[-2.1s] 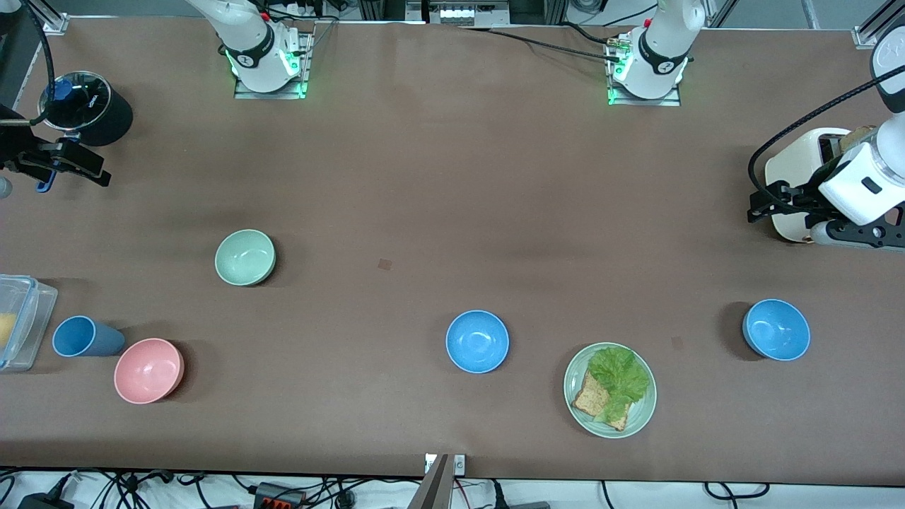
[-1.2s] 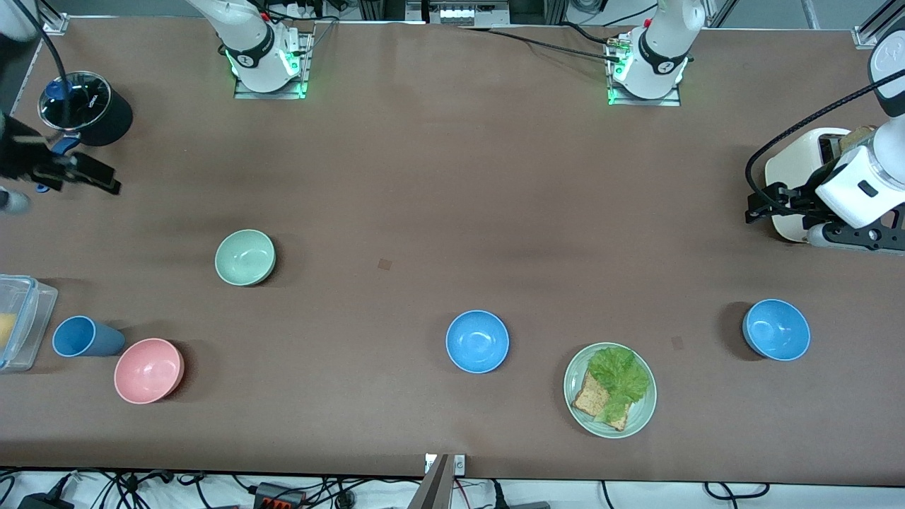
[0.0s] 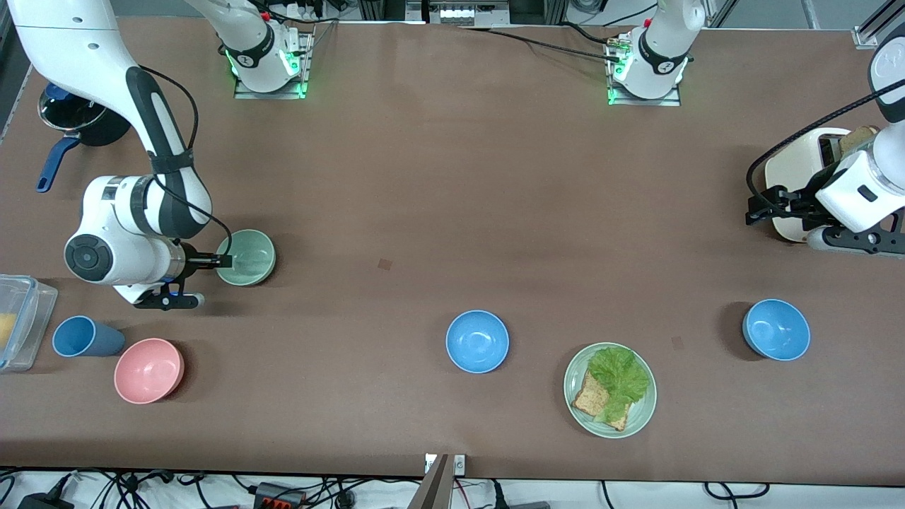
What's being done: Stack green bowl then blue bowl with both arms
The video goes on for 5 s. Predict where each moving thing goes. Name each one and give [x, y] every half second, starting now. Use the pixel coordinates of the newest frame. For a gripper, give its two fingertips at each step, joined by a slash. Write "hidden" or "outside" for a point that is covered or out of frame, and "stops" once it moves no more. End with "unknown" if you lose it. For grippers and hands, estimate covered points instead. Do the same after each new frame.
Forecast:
green bowl: [245, 257] [245, 257] [292, 261] [379, 240] [450, 221] stops
blue bowl: [776, 329] [776, 329] [776, 329] [776, 329] [776, 329] [776, 329] [776, 329] [776, 329] [776, 329] [760, 323] [735, 312]
robot's left gripper: [749, 221]/[801, 226] [749, 223]/[800, 228] [751, 224]/[803, 228] [754, 232]/[803, 235] [777, 255]/[823, 253] [789, 292]/[831, 292] [791, 321]/[832, 327] [781, 329]/[821, 336] [790, 327]/[822, 333] [788, 333]/[795, 335] [757, 327]/[759, 328]
robot's right gripper: [194, 261]/[226, 262] [214, 257]/[223, 257] [256, 261]/[258, 261] [374, 234]/[376, 234] [421, 219]/[423, 219] [422, 226]/[434, 226] [340, 245]/[383, 250] [224, 252]/[271, 262] [130, 258]/[180, 266] [65, 252]/[118, 256] [44, 226]/[99, 228]

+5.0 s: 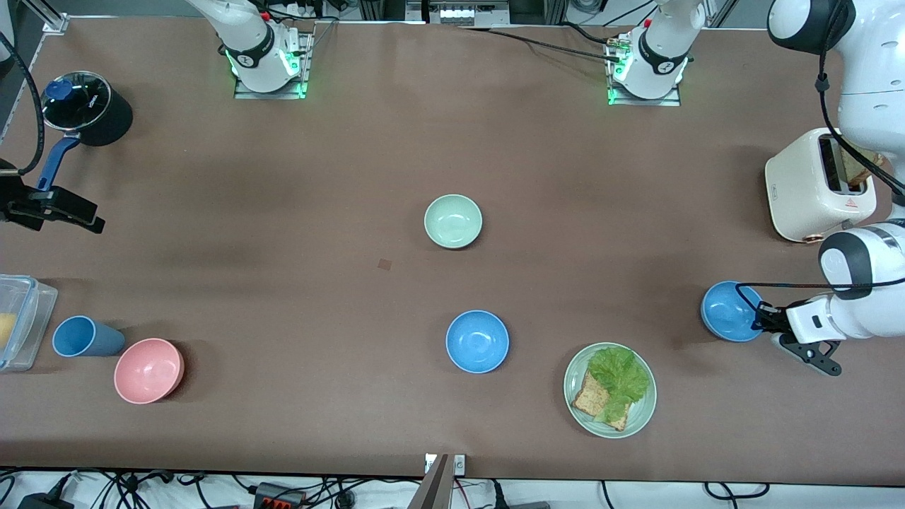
blue bowl: [733, 311] [700, 291] [611, 276] [520, 268] [496, 250] [475, 233] [456, 218] stops
robot's left gripper: [755, 327]/[756, 328] [720, 307]/[721, 309] [636, 286]/[638, 286] [542, 267]/[544, 267] [514, 241]/[517, 241] [481, 214]/[483, 213] [481, 215]/[483, 215] [481, 217]/[483, 217] [475, 214]/[480, 212] [490, 226]/[509, 220] [547, 254]/[570, 250]
robot's right gripper: [44, 225]/[99, 227] [48, 217]/[104, 219] [44, 211]/[100, 214] [57, 199]/[111, 202] [65, 198]/[118, 200] [54, 186]/[108, 188] [51, 187]/[106, 189] [49, 193]/[105, 194] [52, 193]/[107, 194] [58, 191]/[113, 192] [57, 185]/[111, 186]

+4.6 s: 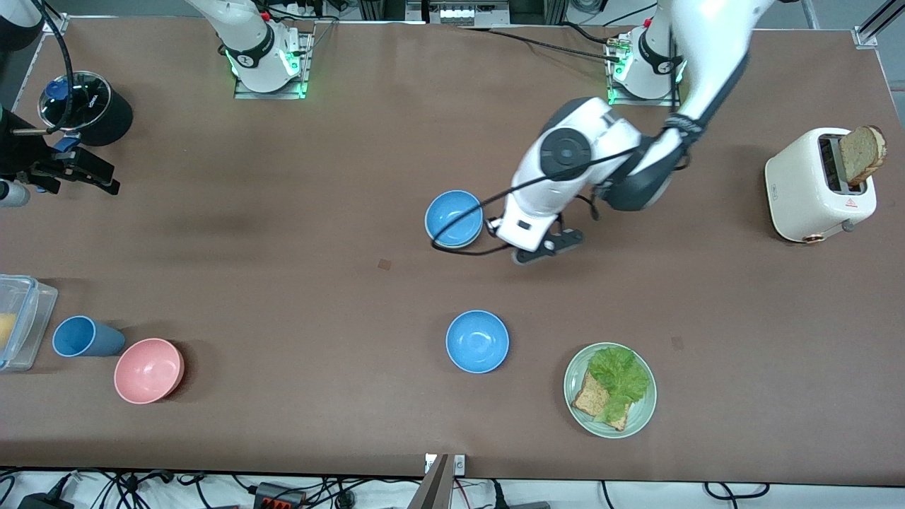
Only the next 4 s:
robot's left gripper: [501, 233]/[522, 226] [562, 260]/[586, 258] [632, 285]/[658, 291] [692, 265]/[721, 271] [714, 221]/[745, 226] [693, 204]/[738, 210] [697, 203]/[747, 210] [698, 197]/[748, 200] [702, 204]/[753, 206]

